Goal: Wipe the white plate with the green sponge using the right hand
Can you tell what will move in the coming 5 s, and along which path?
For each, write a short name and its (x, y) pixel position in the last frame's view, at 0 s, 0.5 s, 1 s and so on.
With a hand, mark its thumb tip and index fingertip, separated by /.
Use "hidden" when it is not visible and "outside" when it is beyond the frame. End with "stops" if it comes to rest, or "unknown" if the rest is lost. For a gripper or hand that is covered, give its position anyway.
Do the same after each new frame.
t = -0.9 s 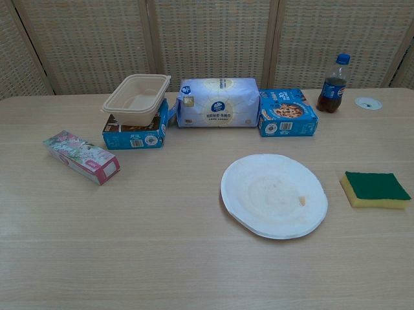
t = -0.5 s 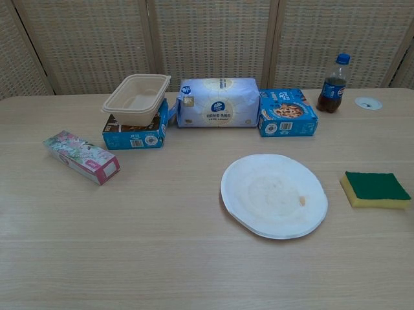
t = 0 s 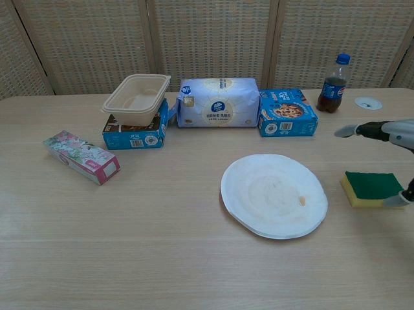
green and yellow sponge: (375, 190) (375, 190) (374, 187) (367, 177) (318, 163) (276, 169) (275, 186) (287, 194) (290, 191) (289, 181) (293, 180)
white plate: (274, 196) (274, 196) (274, 196) (274, 196) (274, 196) (274, 196) (274, 196) (282, 197) (286, 196) (285, 195) (289, 196)
five-fingered robot hand: (384, 204)/(336, 134) (367, 210)/(325, 155) (367, 202)/(335, 155) (356, 190)/(337, 154) (306, 173)/(292, 141) (264, 179)/(252, 147) (264, 196)/(253, 165) (274, 203)/(264, 174) (277, 200)/(268, 171) (276, 188)/(270, 159) (278, 184)/(276, 156)

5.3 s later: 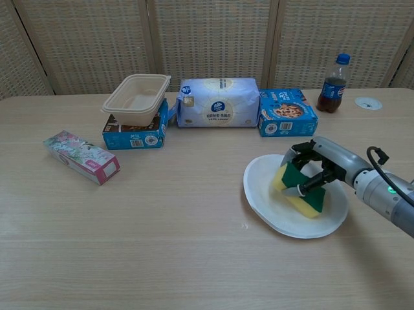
green and yellow sponge: (299, 189) (299, 179) (305, 185) (310, 193) (307, 172) (322, 156) (338, 163) (329, 173) (341, 169) (359, 160) (371, 161)
five-fingered robot hand: (283, 192)/(282, 166) (284, 183)/(282, 155) (289, 190)/(287, 162) (292, 199)/(291, 172) (289, 179)/(288, 150) (306, 170)/(297, 142) (332, 180)/(307, 157) (329, 190)/(298, 170) (342, 185)/(312, 166) (356, 176)/(330, 157) (374, 180)/(338, 149)

